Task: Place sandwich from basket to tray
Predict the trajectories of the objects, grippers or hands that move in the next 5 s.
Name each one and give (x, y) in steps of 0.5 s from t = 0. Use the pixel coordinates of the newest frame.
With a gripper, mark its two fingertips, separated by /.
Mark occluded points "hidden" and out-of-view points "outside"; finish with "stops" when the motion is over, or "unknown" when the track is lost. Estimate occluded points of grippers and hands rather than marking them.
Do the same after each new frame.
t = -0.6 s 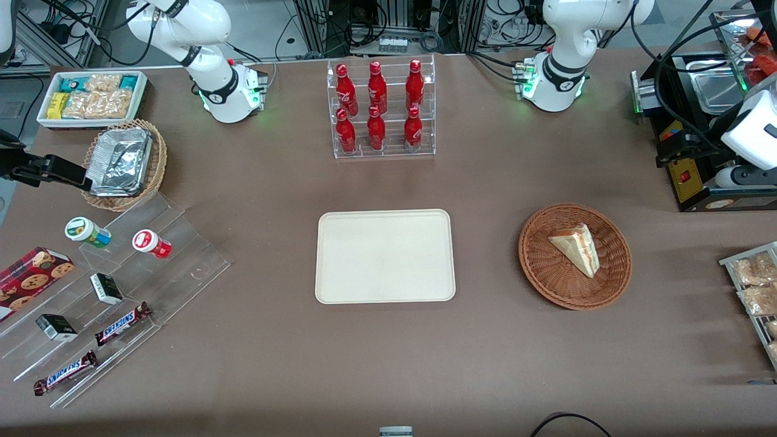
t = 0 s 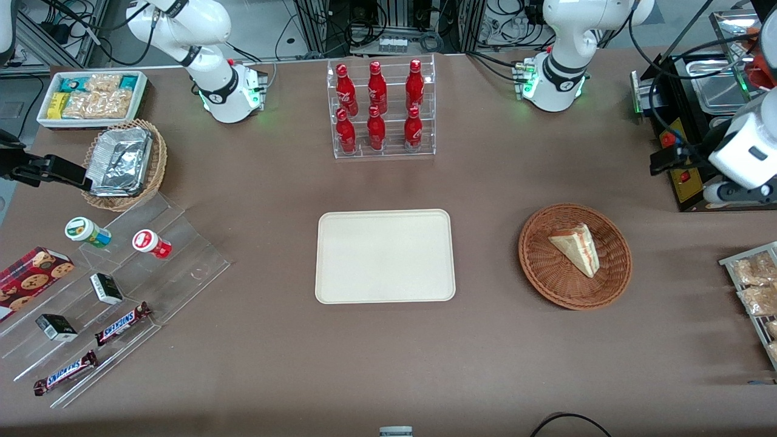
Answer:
wrapped triangular sandwich: (578, 249) (578, 249) (578, 249) (578, 249) (578, 249) (578, 249) (581, 248) (590, 233) (576, 205) (493, 205) (425, 230)
gripper: (654, 171)/(703, 169) (610, 214)/(649, 200) (585, 226)/(612, 206) (572, 239)/(596, 220) (566, 246)/(589, 227) (568, 245)/(582, 233) (573, 243)/(577, 239) (597, 219)/(601, 216) (581, 188)/(587, 185) (488, 182)/(494, 180) (412, 202)/(417, 201)

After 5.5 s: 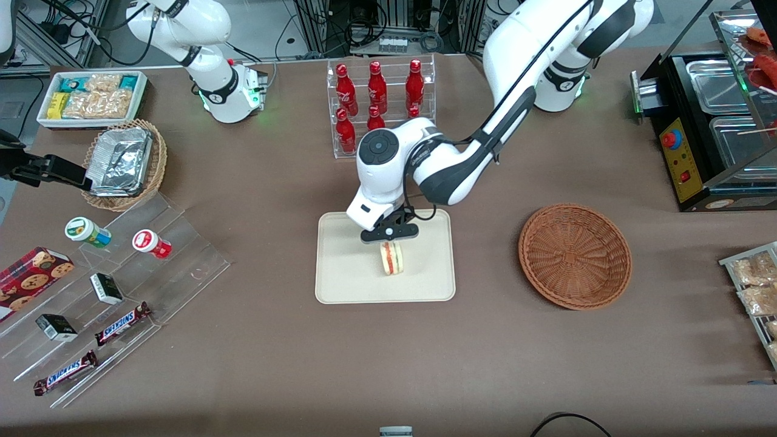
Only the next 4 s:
gripper: (386, 231)/(391, 230) (381, 239)/(386, 239) (374, 242)/(392, 241) (382, 237)/(417, 232) (437, 223)/(478, 210) (495, 198)/(542, 189) (562, 185)/(613, 180) (634, 168)/(688, 166) (663, 156)/(717, 154)

